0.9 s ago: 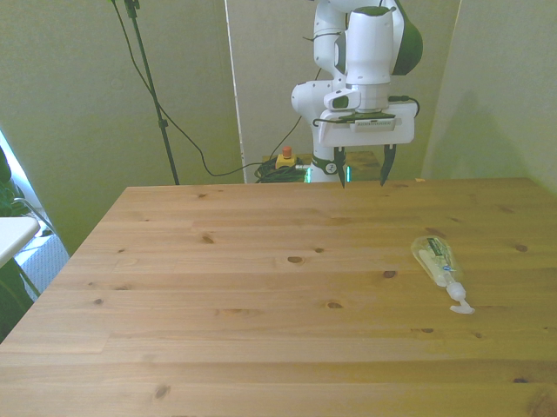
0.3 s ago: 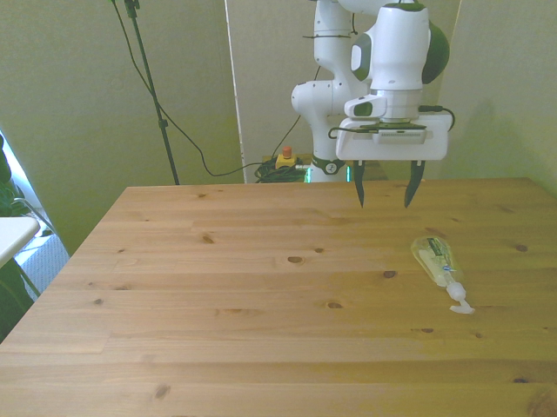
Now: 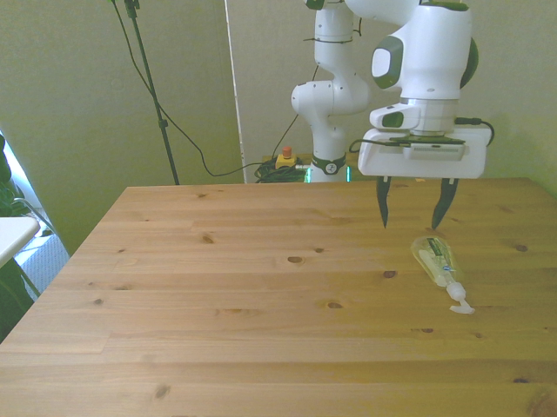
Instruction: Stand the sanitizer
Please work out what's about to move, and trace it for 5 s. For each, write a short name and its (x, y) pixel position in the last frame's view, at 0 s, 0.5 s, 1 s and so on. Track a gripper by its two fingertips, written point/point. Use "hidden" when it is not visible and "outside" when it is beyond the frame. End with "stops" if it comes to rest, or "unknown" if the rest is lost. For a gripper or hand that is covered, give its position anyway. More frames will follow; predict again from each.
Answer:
clear sanitizer pump bottle: (440, 268) (440, 268) (440, 268) (440, 268) (440, 268) (438, 268) (432, 271) (419, 276) (400, 281) (392, 291) (394, 303)
robot gripper: (385, 228)/(433, 230) (418, 268)/(468, 269) (436, 289)/(485, 290) (434, 301)/(482, 303) (433, 306)/(473, 308) (439, 307)/(462, 308) (439, 306)/(450, 309) (421, 307)/(432, 310) (392, 298)/(403, 303) (385, 288)/(396, 294) (396, 279)/(407, 286)

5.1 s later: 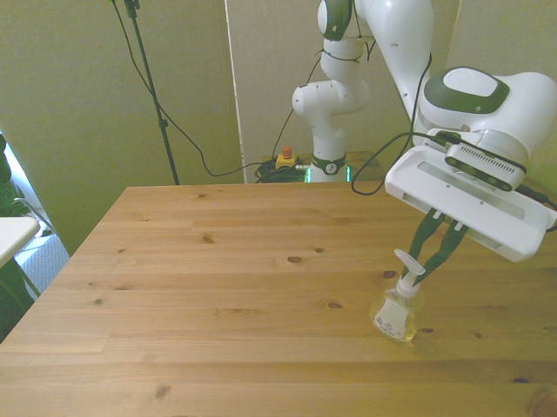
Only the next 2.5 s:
clear sanitizer pump bottle: (398, 305) (408, 309) (410, 304) (405, 301) stops
robot gripper: (401, 279)/(412, 286) (413, 279)/(425, 286) (416, 269)/(427, 275) (391, 263)/(422, 279) (395, 253)/(448, 277) (396, 231)/(452, 248)

